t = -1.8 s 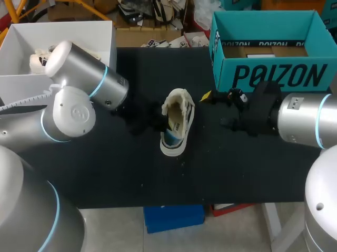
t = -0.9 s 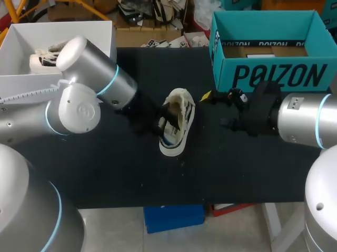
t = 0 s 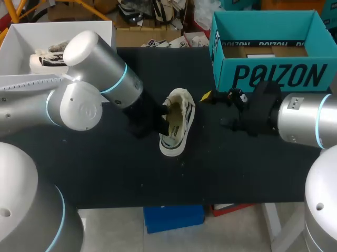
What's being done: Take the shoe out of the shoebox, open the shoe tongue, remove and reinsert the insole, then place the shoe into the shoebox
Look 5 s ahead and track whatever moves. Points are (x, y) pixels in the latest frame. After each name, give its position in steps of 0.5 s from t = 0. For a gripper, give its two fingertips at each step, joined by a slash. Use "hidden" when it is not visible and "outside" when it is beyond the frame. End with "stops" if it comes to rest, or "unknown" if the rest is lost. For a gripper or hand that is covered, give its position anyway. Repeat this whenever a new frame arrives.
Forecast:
robot's left gripper: (170, 134)/(170, 134) (174, 139)/(174, 139) (176, 140)/(176, 140) (176, 118)/(176, 118) (167, 92)/(167, 92) (176, 86)/(176, 86) (179, 110)/(179, 110) (172, 109)/(171, 109) (161, 101)/(146, 114) (156, 97)/(139, 118) (148, 81)/(135, 107)

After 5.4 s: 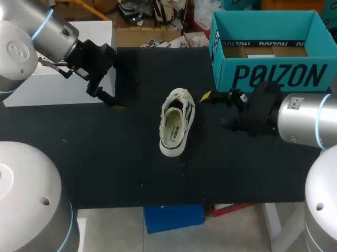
robot's left gripper: (136, 82)/(127, 105) (124, 80)/(123, 98) (121, 82)/(120, 103) stops
robot's right gripper: (204, 99)/(218, 120) (204, 99)/(218, 120) (204, 99)/(218, 120) (204, 93)/(223, 109) (199, 90)/(225, 97) (188, 102)/(216, 98) (185, 106)/(214, 101) (179, 108)/(207, 104) (181, 109)/(207, 107) (180, 112)/(206, 110) (182, 115)/(205, 114)

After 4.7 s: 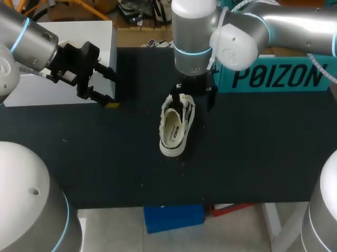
black and white canvas shoe: (177, 122) (177, 122) (177, 122) (176, 123) (181, 114) (196, 84) (213, 66) (229, 62) (246, 57) (264, 45) (283, 33)
white and blue insole: (175, 124) (175, 124) (175, 124) (176, 125) (181, 116) (197, 86) (215, 69) (232, 65) (250, 60) (267, 48) (285, 35)
robot's right gripper: (181, 113)/(205, 111) (181, 118)/(204, 117) (182, 123)/(198, 122) (189, 122)/(189, 122) (191, 117)/(191, 117) (209, 80)/(210, 80) (229, 48)/(230, 48) (243, 48)/(243, 48) (241, 48)/(241, 48) (266, 34)/(266, 33) (283, 19)/(283, 19)

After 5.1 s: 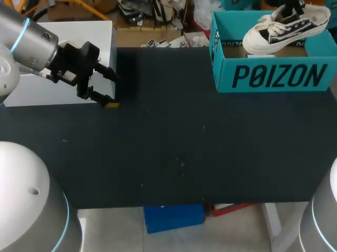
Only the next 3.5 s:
black and white canvas shoe: (286, 30) (279, 35) (271, 39) (269, 45) (268, 53) (270, 59) (264, 65) (264, 65)
white and blue insole: (289, 32) (281, 37) (273, 43) (272, 48) hidden hidden hidden hidden
robot's right gripper: (281, 18)/(280, 18) (267, 22)/(266, 21) (264, 29)/(264, 29) (266, 38)/(266, 38) (263, 48)/(263, 48) (264, 55)/(264, 55) (268, 52)/(267, 43) (270, 42)/(269, 34)

